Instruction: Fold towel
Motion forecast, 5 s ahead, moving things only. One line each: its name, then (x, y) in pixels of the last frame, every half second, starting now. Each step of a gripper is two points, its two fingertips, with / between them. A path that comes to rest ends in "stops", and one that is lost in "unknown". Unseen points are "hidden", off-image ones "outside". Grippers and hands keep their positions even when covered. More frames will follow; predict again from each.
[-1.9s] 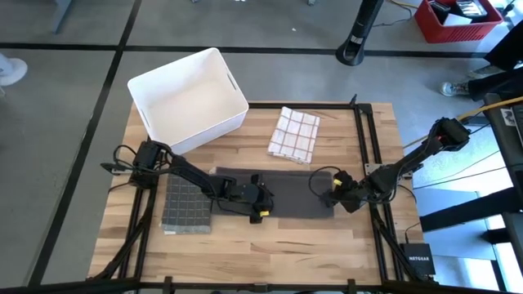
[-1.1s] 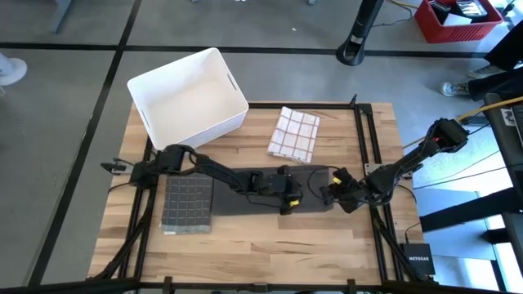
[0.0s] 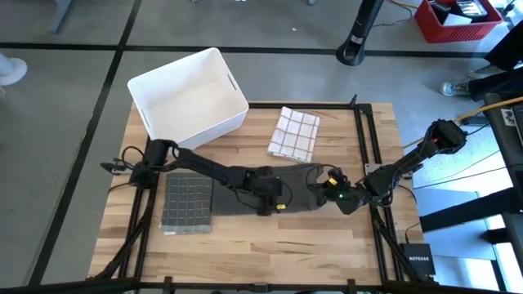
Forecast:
dark gray towel: (269, 190) (272, 191) (271, 192) (270, 192) (268, 193) (264, 194) (262, 195) (260, 196) (260, 196) (263, 197) (261, 210)
robot's left gripper: (278, 188)/(278, 198) (284, 190)/(285, 200) (284, 188)/(284, 198) (262, 197)/(263, 206) (265, 198)/(266, 208) (238, 204)/(239, 214) (240, 204)/(242, 213) (240, 205)/(241, 214) (226, 199)/(228, 209) (240, 189)/(243, 198) (245, 215)/(245, 225)
robot's right gripper: (308, 186)/(308, 186) (299, 183)/(299, 183) (292, 180)/(292, 180) (288, 182)/(289, 182) (270, 189)/(270, 189) (266, 191)/(267, 191) (250, 196)/(250, 196) (249, 199)/(251, 197) (251, 208)/(255, 199) (281, 212)/(281, 201) (292, 193)/(290, 182)

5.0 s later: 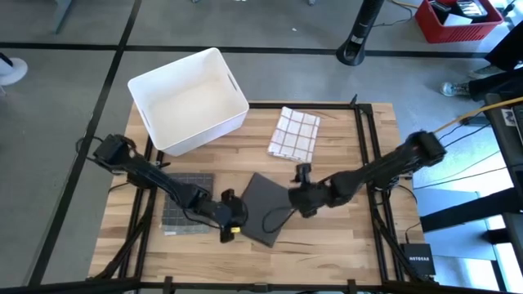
white checked towel: (294, 136) (294, 136) (294, 136) (294, 136) (294, 136) (292, 138) (291, 140) (290, 138) (285, 153) (273, 181) (263, 216)
robot's left gripper: (245, 215)/(245, 225) (246, 192)/(247, 202) (245, 189)/(246, 198) (244, 186)/(246, 195) (244, 186)/(246, 195) (244, 186)/(246, 195) (244, 186)/(246, 195) (241, 185)/(243, 194) (230, 177)/(233, 186) (217, 171)/(220, 181) (209, 160)/(212, 171)
robot's right gripper: (292, 193)/(290, 182) (296, 125)/(301, 116) (303, 112)/(309, 106) (300, 116)/(306, 109) (302, 122)/(308, 115) (299, 126)/(302, 121) (299, 126)/(299, 126) (297, 123)/(297, 123) (293, 144)/(293, 143) (284, 171)/(284, 170) (264, 208)/(264, 207)

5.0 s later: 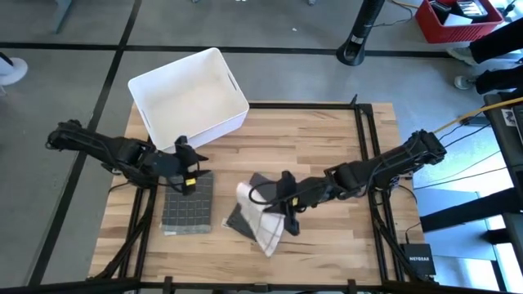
dark gray towel: (261, 210) (261, 210) (261, 210) (261, 210) (261, 210) (262, 209) (263, 208) (278, 210) stops
white checked towel: (263, 216) (266, 214) (270, 205) (270, 204) (271, 204) (273, 204) (274, 202) (286, 200) stops
robot's left gripper: (209, 160)/(212, 171) (209, 159)/(211, 170) (209, 159)/(211, 170) (213, 165)/(215, 175) (229, 190)/(230, 199) (235, 198)/(237, 208) (238, 200)/(240, 210) (253, 207)/(256, 215) (251, 202)/(253, 211) (262, 185)/(268, 191) (267, 188)/(272, 192)
robot's right gripper: (264, 208)/(264, 207) (272, 201)/(272, 201) (282, 186)/(283, 185) (289, 190)/(291, 181) (306, 204)/(307, 191) (296, 218)/(299, 207) (294, 215)/(297, 203) (324, 199)/(327, 187) (312, 195)/(316, 183) (311, 193)/(318, 183) (305, 198)/(311, 189)

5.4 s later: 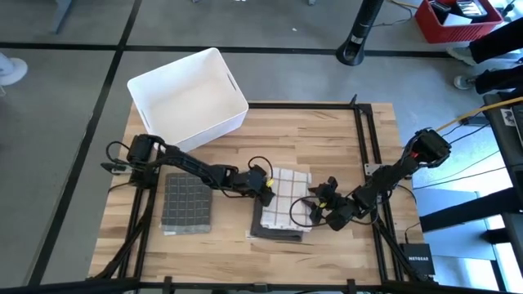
dark gray towel: (278, 209) (279, 210) (277, 211) (272, 215) (270, 216) stops
white checked towel: (286, 199) (287, 200) (286, 201) (280, 206) (279, 207) (279, 207) (279, 207) (278, 207) (276, 208) stops
robot's left gripper: (269, 191)/(274, 196) (273, 195)/(278, 200) (278, 199)/(278, 200) (274, 202)/(274, 202) (262, 207)/(266, 211) (259, 202)/(261, 208) (252, 203)/(253, 211) stops
robot's right gripper: (302, 200)/(308, 190) (302, 200)/(308, 189) (302, 201)/(307, 190) (304, 201)/(309, 190) (303, 201)/(308, 190) (303, 200)/(309, 191) (301, 204)/(308, 199) (295, 206)/(300, 204) (291, 211)/(295, 209) (287, 206)/(291, 204) (285, 205)/(285, 205)

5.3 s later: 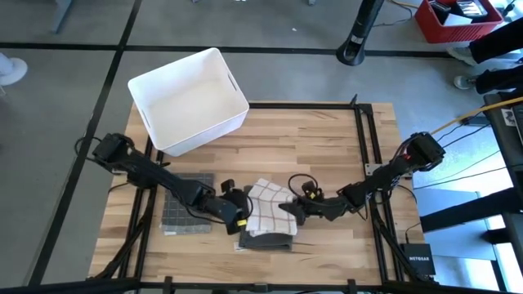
white checked towel: (271, 208) (264, 212) (260, 214) (258, 217) (257, 220) (256, 223) (261, 229) (267, 230) (268, 224) stops
robot's left gripper: (248, 204)/(250, 212) (228, 209)/(230, 217) (220, 221)/(223, 230) (213, 210)/(216, 217) (225, 223)/(225, 231) (231, 230)/(228, 240) (230, 234)/(227, 243) (233, 225)/(232, 234) (234, 221)/(233, 229) (237, 215)/(237, 222) (253, 196)/(253, 204)
robot's right gripper: (280, 206)/(280, 205) (271, 210)/(271, 210) (266, 211)/(266, 211) (265, 215)/(265, 215) (265, 219)/(265, 218) (266, 221)/(266, 220) (272, 229)/(273, 228) (276, 227)/(277, 227) (277, 222)/(277, 221) (280, 225)/(281, 221) (291, 234)/(293, 221)

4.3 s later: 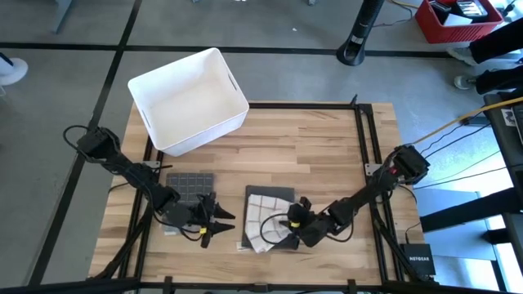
white checked towel: (270, 222) (271, 223) (271, 224) (271, 226) (271, 227) (270, 211) stops
robot's left gripper: (235, 219)/(234, 228) (246, 205)/(246, 212) (261, 193)/(261, 201) (258, 204)/(257, 210) (258, 209)/(258, 210) (255, 185)/(255, 185) (253, 182)/(254, 187) (260, 211)/(260, 219) (249, 226)/(248, 234) (224, 227)/(224, 236) (199, 226)/(199, 235)
robot's right gripper: (280, 222)/(281, 220) (286, 234)/(288, 223) (293, 229)/(296, 216) (292, 229)/(295, 216) (290, 228)/(294, 215) (290, 231)/(294, 219) (289, 232)/(293, 219) (291, 234)/(293, 221) (281, 225)/(284, 213) (282, 233)/(284, 219) (286, 243)/(288, 229)

